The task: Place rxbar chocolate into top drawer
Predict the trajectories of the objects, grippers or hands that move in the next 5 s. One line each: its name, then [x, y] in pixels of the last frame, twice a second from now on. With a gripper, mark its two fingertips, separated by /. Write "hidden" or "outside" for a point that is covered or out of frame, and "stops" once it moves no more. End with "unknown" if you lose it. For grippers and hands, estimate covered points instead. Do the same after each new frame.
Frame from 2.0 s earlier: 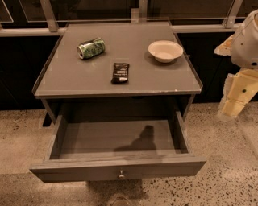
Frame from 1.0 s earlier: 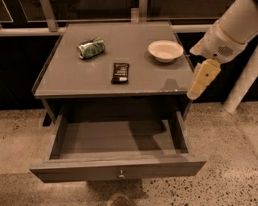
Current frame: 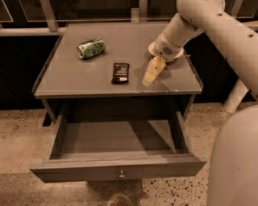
robot gripper: [146, 84]/[152, 51] [145, 84]/[151, 52] [140, 82]/[146, 51] [126, 74]/[129, 43] [122, 73]/[125, 42] [123, 76]/[126, 45] [123, 83]/[128, 54] [122, 86]/[127, 55] [121, 87]/[125, 57] [120, 86]/[123, 60] [120, 86]/[121, 63]

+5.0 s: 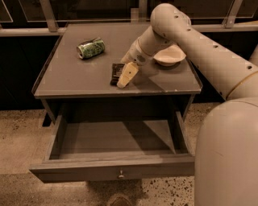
black rxbar chocolate bar: [119, 74] [118, 74] [118, 74] [120, 72] [122, 58] [119, 72] [120, 86] [131, 93] [146, 106] [152, 115] [155, 120]
robot gripper: [120, 86]/[121, 63] [119, 82]/[119, 66] [118, 81]/[118, 67] [120, 81]/[120, 65] [120, 69]/[124, 48] [117, 84]/[122, 62] [116, 98]/[123, 78] [125, 105]/[135, 85] [139, 117]/[154, 99] [144, 124]/[159, 108] [148, 129]/[161, 115]

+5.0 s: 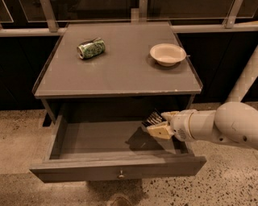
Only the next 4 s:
black rxbar chocolate bar: [155, 120] [156, 123] [156, 125] [157, 127] [157, 129] [156, 130] [156, 130] [154, 135] [152, 140]
robot gripper: [148, 129]/[161, 115] [150, 130]/[161, 116] [151, 132]/[161, 118] [151, 134]/[162, 120] [151, 135]/[162, 122] [150, 137]/[161, 124] [151, 137]/[161, 124] [149, 143]/[165, 122] [147, 149]/[169, 120]

